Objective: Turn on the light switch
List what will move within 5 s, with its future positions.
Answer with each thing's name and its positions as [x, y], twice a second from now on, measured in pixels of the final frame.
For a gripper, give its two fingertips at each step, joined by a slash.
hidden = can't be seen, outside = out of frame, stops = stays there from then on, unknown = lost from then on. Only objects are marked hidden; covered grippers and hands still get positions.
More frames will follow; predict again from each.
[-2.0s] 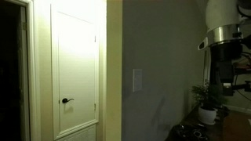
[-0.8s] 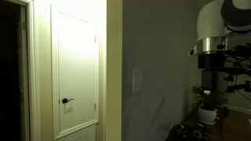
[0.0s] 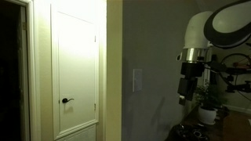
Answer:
gripper: [189, 101]/[182, 105] [186, 101]/[179, 105] [170, 96]/[162, 99] [156, 91]/[151, 92] [148, 84]/[148, 84] [144, 81]/[143, 81] [140, 78]/[140, 78] [140, 78]/[140, 78] [140, 78]/[140, 78] [143, 83]/[142, 83] [145, 85]/[145, 85]

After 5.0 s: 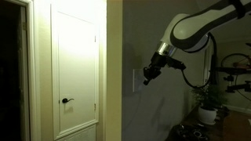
gripper: [145, 85]/[145, 85] [144, 81]/[143, 81] [143, 79]/[143, 79] [143, 79]/[143, 79] [144, 80]/[143, 80] [144, 81]/[143, 81] [144, 81]/[143, 81] [142, 80]/[141, 80] [141, 81]/[141, 81] [141, 81]/[141, 81] [149, 87]/[147, 87]

